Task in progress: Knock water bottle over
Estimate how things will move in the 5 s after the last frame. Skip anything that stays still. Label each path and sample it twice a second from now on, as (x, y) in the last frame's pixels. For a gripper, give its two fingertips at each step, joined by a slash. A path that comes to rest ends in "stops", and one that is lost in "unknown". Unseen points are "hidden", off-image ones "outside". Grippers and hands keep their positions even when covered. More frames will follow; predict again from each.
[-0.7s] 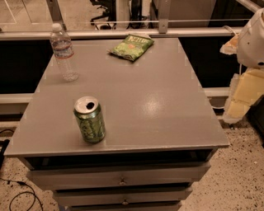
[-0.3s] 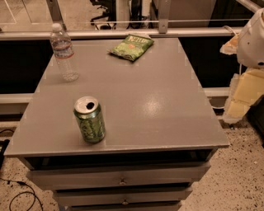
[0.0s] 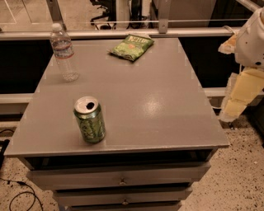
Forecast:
clear plastic water bottle: (64, 54) (64, 54) (64, 54) (64, 54) (64, 54) (64, 54) (64, 54) (64, 54) (64, 54) (67, 53) (77, 43)
robot gripper with yellow fingers: (225, 119)/(220, 49) (183, 104)/(184, 46) (166, 98)/(170, 46) (154, 96)/(160, 46) (126, 88)/(133, 42) (99, 77)/(108, 35) (78, 69)/(91, 33) (64, 65)/(77, 34) (55, 66)/(67, 41) (58, 56)/(66, 43) (70, 46)/(78, 34)

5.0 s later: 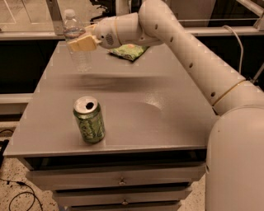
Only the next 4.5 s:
clear plastic water bottle: (77, 43) (104, 47) (123, 59) (118, 67) (113, 76) (109, 80) (108, 76) (106, 69) (103, 63) (101, 60)
robot gripper with yellow fingers: (70, 46)/(78, 34) (98, 53)/(104, 39) (117, 66)/(119, 50) (114, 75)/(115, 60) (112, 85)/(111, 69) (108, 93)/(105, 71) (113, 96)/(103, 64) (120, 95)/(106, 55) (128, 89)/(118, 47) (134, 84)/(127, 42)

